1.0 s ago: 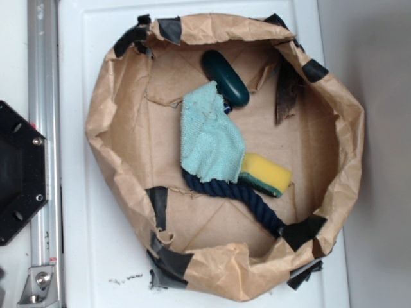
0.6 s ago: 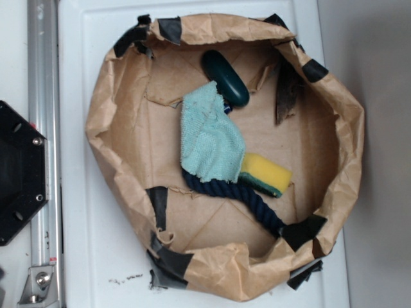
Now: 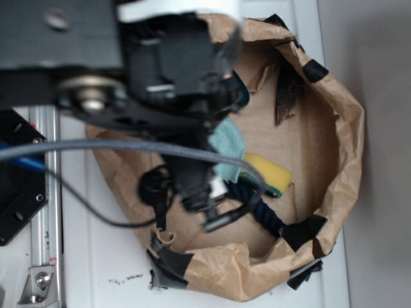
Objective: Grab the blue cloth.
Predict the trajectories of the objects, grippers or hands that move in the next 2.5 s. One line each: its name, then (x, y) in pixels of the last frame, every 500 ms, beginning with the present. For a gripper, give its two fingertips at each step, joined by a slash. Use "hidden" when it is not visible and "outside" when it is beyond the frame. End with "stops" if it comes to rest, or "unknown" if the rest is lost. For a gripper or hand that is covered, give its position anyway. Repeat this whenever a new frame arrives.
light blue cloth: (209, 137) (210, 137) (215, 141) (220, 142) (222, 137) (220, 120)
black robot gripper: (164, 122)/(222, 106) (186, 138)/(227, 125) (196, 142)/(224, 132) (212, 136)/(219, 134) (216, 125)/(224, 124) (215, 103)/(224, 104)

